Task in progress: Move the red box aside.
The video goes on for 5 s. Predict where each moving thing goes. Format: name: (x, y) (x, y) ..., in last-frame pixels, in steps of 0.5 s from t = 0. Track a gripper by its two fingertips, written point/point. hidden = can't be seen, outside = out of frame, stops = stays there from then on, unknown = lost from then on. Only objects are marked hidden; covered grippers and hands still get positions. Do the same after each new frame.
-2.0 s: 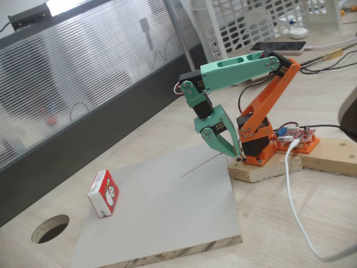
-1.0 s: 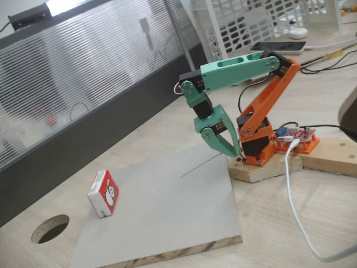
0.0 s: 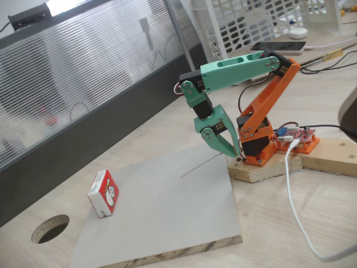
red and white box: (104, 194) (104, 194) (104, 194) (104, 194) (104, 194) (104, 194) (104, 194) (87, 201) (63, 213) (52, 221) (49, 223)
green gripper: (235, 157)/(239, 155) (235, 157)/(239, 155) (235, 157)/(239, 155) (235, 157)/(239, 155) (201, 163)/(205, 162) (148, 179)/(152, 178) (124, 192)/(128, 192) (99, 195)/(103, 196) (81, 192)/(86, 193) (91, 189)/(95, 189) (113, 157)/(117, 156)

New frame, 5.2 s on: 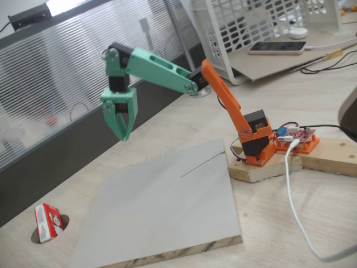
green gripper: (122, 141)/(127, 140) (141, 124)/(144, 123) (191, 132)/(196, 131) (210, 166)/(214, 165) (214, 171)/(218, 170) (218, 176)/(223, 176) (221, 179)/(226, 179) (222, 179)/(226, 179) (224, 178)/(228, 178) (224, 175)/(228, 175) (223, 174)/(227, 174)

